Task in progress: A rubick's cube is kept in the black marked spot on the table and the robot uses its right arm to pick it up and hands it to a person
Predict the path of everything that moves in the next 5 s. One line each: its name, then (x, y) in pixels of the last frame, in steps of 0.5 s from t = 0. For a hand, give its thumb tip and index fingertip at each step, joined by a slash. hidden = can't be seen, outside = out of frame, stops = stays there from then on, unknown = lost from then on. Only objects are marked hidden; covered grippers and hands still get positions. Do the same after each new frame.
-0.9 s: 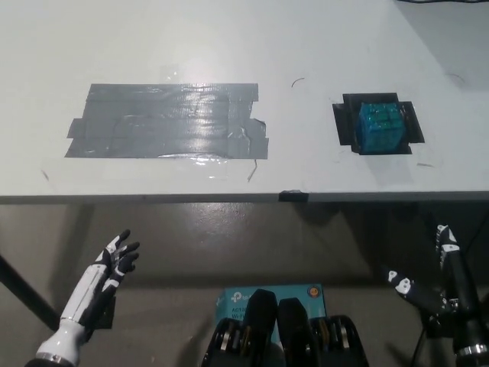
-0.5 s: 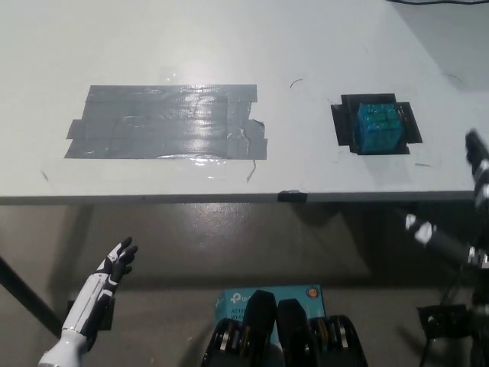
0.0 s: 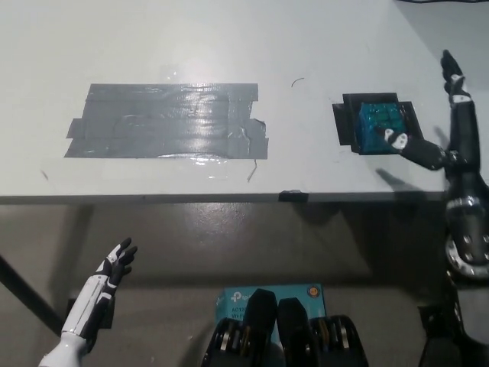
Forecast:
teal Rubik's cube: (380, 128) (383, 125) (383, 122) (380, 119) (378, 117) (390, 120) (407, 118) (375, 51) (331, 28) (301, 84) (284, 86)
left robot hand: (132, 257)/(129, 239) (132, 255)/(129, 238) (133, 253)/(129, 235) (133, 251)/(130, 232) (134, 249)/(131, 231) (137, 271)/(135, 242) (140, 280)/(139, 251) (140, 285)/(140, 255) (140, 291)/(140, 261) (144, 299)/(140, 267) (147, 305)/(140, 272)
right robot hand: (377, 130)/(446, 51) (358, 141)/(409, 85) (356, 138)/(408, 83) (352, 135)/(398, 81) (353, 133)/(383, 88) (366, 132)/(392, 93) (384, 124)/(415, 85) (345, 53)/(384, 35) (302, 32)/(338, 14) (283, 96)/(308, 57) (272, 115)/(307, 65)
human hand: outside outside outside outside outside (278, 37)/(297, 103) (261, 74)/(284, 133) (255, 85)/(282, 139) (256, 84)/(286, 136) (264, 77)/(286, 127) (285, 68)/(259, 109)

